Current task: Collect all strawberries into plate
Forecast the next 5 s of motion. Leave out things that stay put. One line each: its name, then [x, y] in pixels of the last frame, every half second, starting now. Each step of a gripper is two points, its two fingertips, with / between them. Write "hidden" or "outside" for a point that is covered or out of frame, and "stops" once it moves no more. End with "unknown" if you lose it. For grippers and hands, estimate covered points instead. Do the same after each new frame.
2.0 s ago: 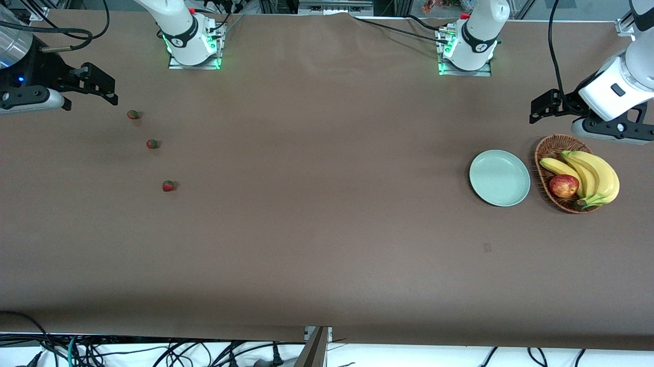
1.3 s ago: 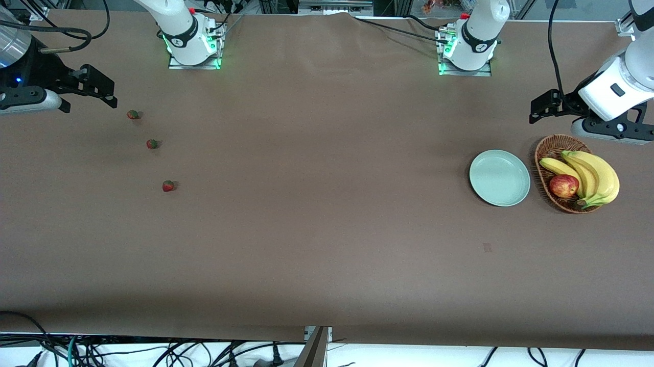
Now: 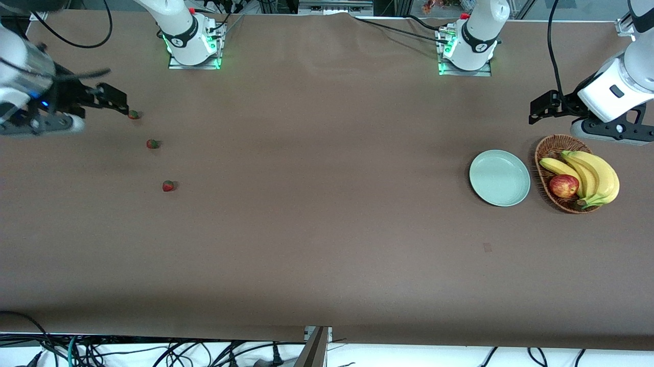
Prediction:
red strawberry: [169, 186] [169, 186] [169, 186] [169, 186] [169, 186] [167, 184] hidden hidden hidden hidden [417, 154]
robot's left gripper: [531, 120]/[570, 126] [531, 120]/[570, 126] [530, 122]/[569, 127] [530, 123]/[568, 128] [530, 123]/[568, 129] [530, 124]/[568, 129] [530, 124]/[569, 130] [532, 125]/[570, 130] [531, 126]/[570, 131] [522, 136]/[559, 140] [505, 147]/[539, 151]
robot's right gripper: [87, 115]/[127, 112] [132, 164]/[164, 158] [149, 184]/[177, 178] [154, 195]/[179, 189] [157, 193]/[178, 188] [161, 190]/[170, 188] [184, 185]/[193, 184] [267, 174]/[276, 175] [347, 167]/[356, 169] [390, 157]/[398, 160] [389, 154]/[407, 161]

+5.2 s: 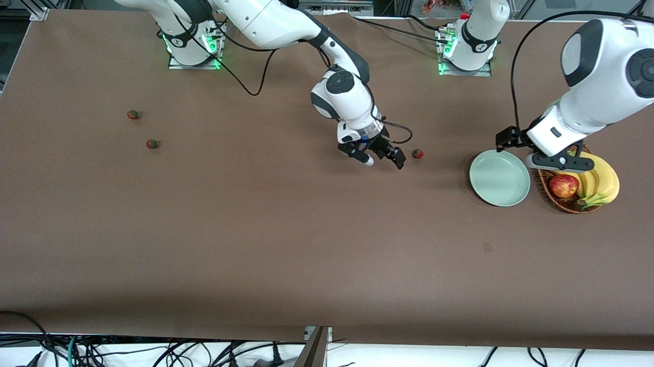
red strawberry: [417, 154] [417, 154] [417, 154] [417, 154] hidden hidden hidden hidden [524, 173] [520, 177] [517, 179]
red strawberry: [152, 144] [152, 144] hidden hidden hidden hidden [152, 144] [151, 143] [150, 143] [162, 151] [201, 163]
robot's left gripper: [498, 149]/[531, 153] [457, 153]/[488, 155] [422, 153]/[450, 154] [412, 156]/[437, 155] [410, 155]/[434, 153] [415, 155]/[424, 154] [434, 165]/[444, 164] [509, 168]/[520, 168] [521, 173]/[532, 174] [515, 176]/[527, 177] [521, 175]/[549, 178]
robot's right gripper: [381, 159]/[399, 168] [326, 160]/[350, 168] [225, 166]/[252, 167] [160, 150]/[185, 149] [134, 145]/[158, 142] [132, 145]/[155, 143] [135, 144]/[155, 143] [138, 144]/[155, 143] [143, 144]/[155, 143] [155, 152]/[164, 150] [191, 171]/[201, 169]

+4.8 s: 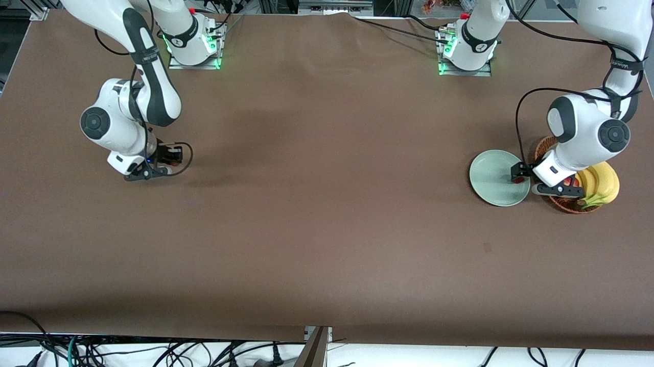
red strawberry: [174, 159] [228, 166] hidden [388, 157] [403, 173] [407, 177] hidden hidden hidden hidden hidden
robot's left gripper: [514, 177]/[536, 178] [527, 170]/[557, 173] [507, 170]/[537, 173] [507, 170]/[536, 173] [503, 170]/[533, 172] [460, 166]/[489, 167] [398, 169]/[425, 166] [390, 175]/[415, 170] [397, 175]/[408, 172] stops
robot's right gripper: [170, 163]/[179, 161] [227, 172]/[238, 172] [321, 163]/[330, 165] [380, 159]/[388, 162] [376, 159]/[395, 167] [328, 159]/[352, 166] [233, 163]/[262, 165] [152, 158]/[181, 158] [121, 140]/[147, 139] [119, 122]/[142, 121] [122, 114]/[140, 113]

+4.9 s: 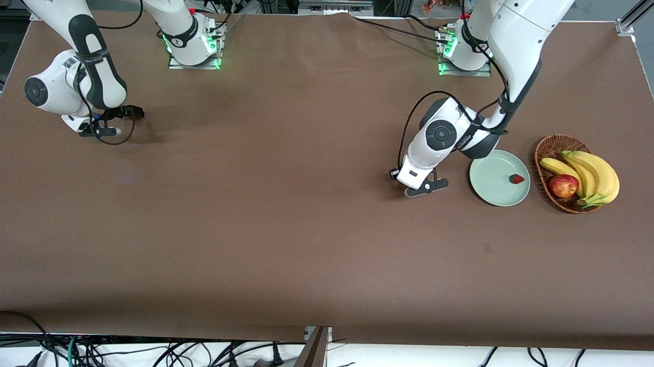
strawberry with green top: [133, 114] [133, 114] [132, 114] hidden hidden hidden hidden hidden hidden hidden [391, 162]
robot's left gripper: [401, 178]/[405, 177] [400, 184]/[418, 179] [401, 190]/[414, 186] [411, 190]/[420, 187] [480, 181]/[490, 180] [507, 179]/[517, 180] [503, 175]/[514, 176] [502, 175]/[530, 178] [501, 170]/[531, 173] [432, 168]/[461, 167] [397, 167]/[423, 159]
robot's right gripper: [121, 115]/[141, 114] [123, 113]/[138, 112] [126, 114]/[135, 113] [127, 131]/[136, 130] [166, 167]/[177, 165] [272, 172]/[284, 172] [347, 175]/[358, 176] [372, 172]/[383, 174] [361, 168]/[387, 175] [305, 166]/[335, 175] [217, 165]/[251, 170]

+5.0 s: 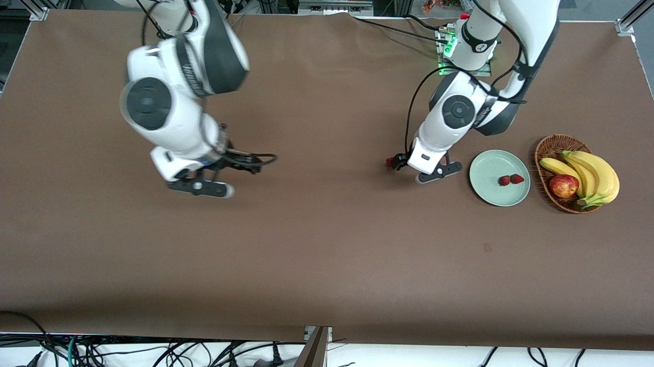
strawberry with green top: [391, 162] hidden hidden hidden hidden hidden hidden [492, 193] [499, 196] stops
robot's left gripper: [397, 167]/[423, 159] [385, 168]/[407, 157] [386, 167]/[402, 158] [390, 170]/[397, 166] [437, 178]/[445, 175] [489, 182]/[498, 181] [482, 181]/[495, 181] [495, 178]/[524, 178] [516, 155]/[550, 157] [525, 133]/[563, 137] [534, 129]/[573, 133]
robot's right gripper: [218, 165]/[252, 170] [149, 139]/[185, 141] [129, 120]/[166, 119] [116, 125]/[154, 122] [117, 125]/[155, 122] [116, 125]/[155, 121] [109, 126]/[147, 123] stops

